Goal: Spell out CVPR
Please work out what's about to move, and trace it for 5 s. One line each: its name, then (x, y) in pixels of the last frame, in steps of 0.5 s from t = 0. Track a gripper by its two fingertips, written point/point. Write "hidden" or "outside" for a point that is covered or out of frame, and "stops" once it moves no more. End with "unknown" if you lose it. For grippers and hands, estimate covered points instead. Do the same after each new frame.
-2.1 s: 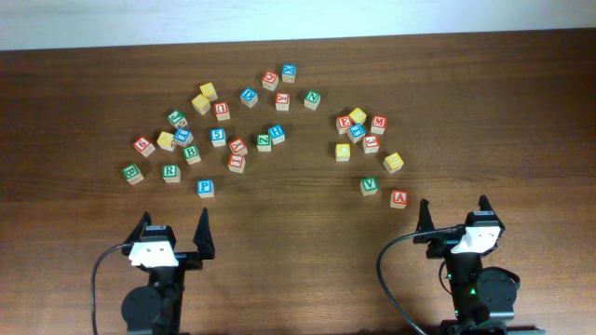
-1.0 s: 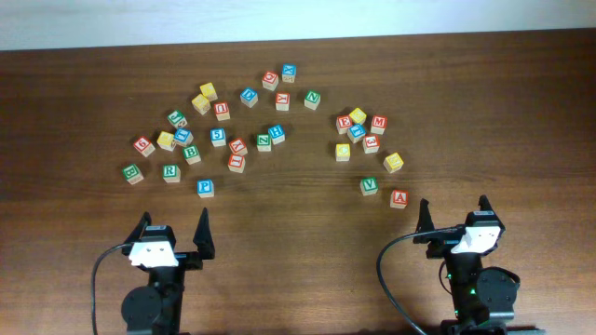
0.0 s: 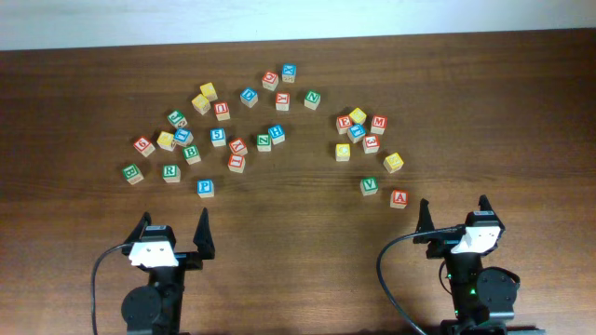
robot's left gripper: (150, 214)/(200, 211) (205, 205)/(239, 234) (157, 184)/(209, 209) (189, 179)/(231, 178) (204, 183)/(239, 169) (127, 198)/(165, 166) (114, 215)/(155, 182) stops
robot's right gripper: (425, 201)/(473, 199) (425, 201)/(473, 199) (425, 201)/(473, 199) (425, 201)/(473, 199) (425, 201)/(473, 199) (425, 201)/(473, 199) (415, 201)/(460, 195) (435, 186)/(480, 156) (343, 96)/(370, 104) (321, 144)/(361, 149) (325, 148)/(351, 148)

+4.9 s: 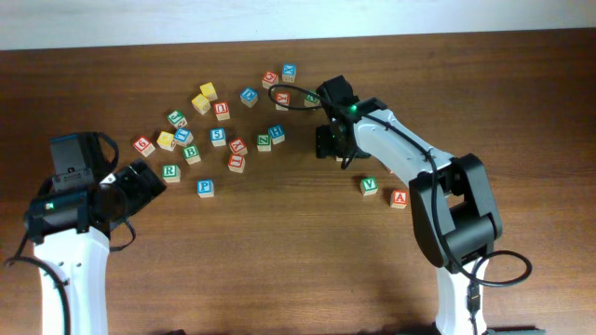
yellow C block: (343, 152) (340, 153) (301, 179) (268, 211) hidden hidden hidden (272, 206) stops
robot's right gripper: (324, 150)/(354, 150) (332, 150)/(344, 150) (317, 155)/(327, 155) (261, 211)/(271, 210) (265, 202)/(277, 202) (265, 203)/(276, 202) (256, 204)/(288, 202) (334, 164)/(379, 160) (344, 176)/(386, 166) (341, 191)/(376, 181) (353, 188)/(385, 181)

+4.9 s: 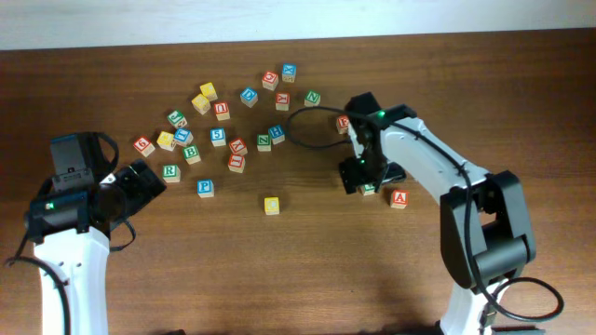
green V block: (369, 186) (369, 186) (369, 186) (369, 187) (363, 186) (332, 199) (297, 203) stops
robot's right gripper: (352, 189)/(384, 182) (354, 189)/(379, 183) (354, 189)/(379, 184) (357, 192)/(372, 189) (355, 186)/(367, 184) (335, 197)/(343, 197) (293, 202)/(300, 202) (295, 202)/(303, 202) (292, 203)/(305, 202) (293, 203)/(304, 202) (289, 189)/(307, 188)

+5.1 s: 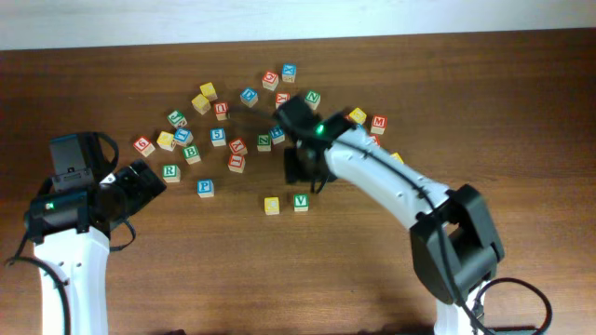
blue P block: (205, 188) (205, 188) (205, 188) (205, 188) (205, 188) (206, 188) (206, 188) (207, 188) (209, 188) (277, 178) hidden
robot's left gripper: (113, 215)/(153, 181) (113, 215)/(153, 181) (113, 214)/(153, 181) (113, 214)/(153, 181) (134, 204)/(170, 172) (182, 196)/(224, 189) (190, 189)/(217, 185) (199, 186)/(214, 184) (203, 186)/(211, 185) (274, 174)/(280, 171) (324, 180)/(332, 179)
robot's right gripper: (296, 173)/(318, 173) (382, 139)/(426, 151) (447, 139)/(488, 161) stops

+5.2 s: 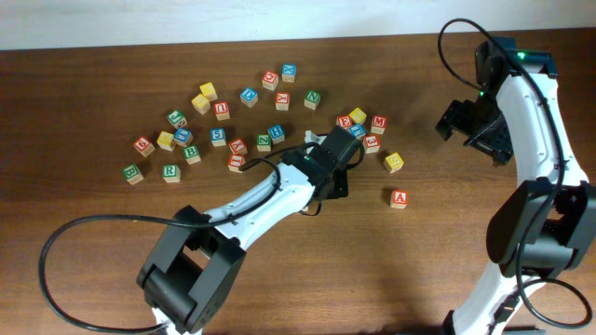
robot's left gripper: (323, 185)/(330, 185) (321, 196)/(328, 195) (313, 199)/(322, 198) (308, 199)/(319, 198) (308, 199)/(323, 198) (309, 188)/(328, 186) (212, 125)/(245, 113) (182, 128)/(222, 110) (145, 147)/(186, 127) (134, 168)/(174, 146) (148, 179)/(190, 163)

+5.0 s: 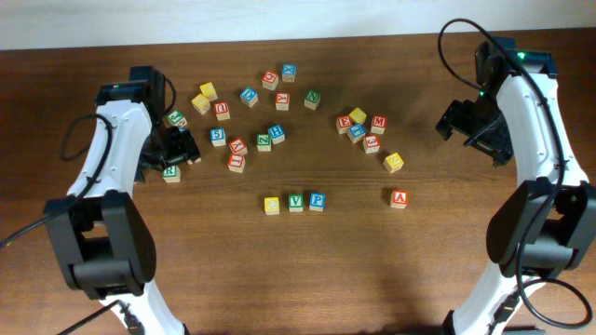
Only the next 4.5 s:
green R block: (171, 173) (171, 173) (171, 173) (173, 174) (175, 174) (177, 174) (178, 174) (175, 168) (243, 171) hidden
robot's left gripper: (148, 179)/(190, 163) (144, 179)/(188, 161) (155, 172)/(194, 170) (167, 171)/(192, 171) (169, 175)/(188, 175) (170, 178)/(190, 178) (173, 175)/(187, 175) (174, 172)/(182, 172) (228, 169)/(235, 166) (335, 191)/(343, 191)

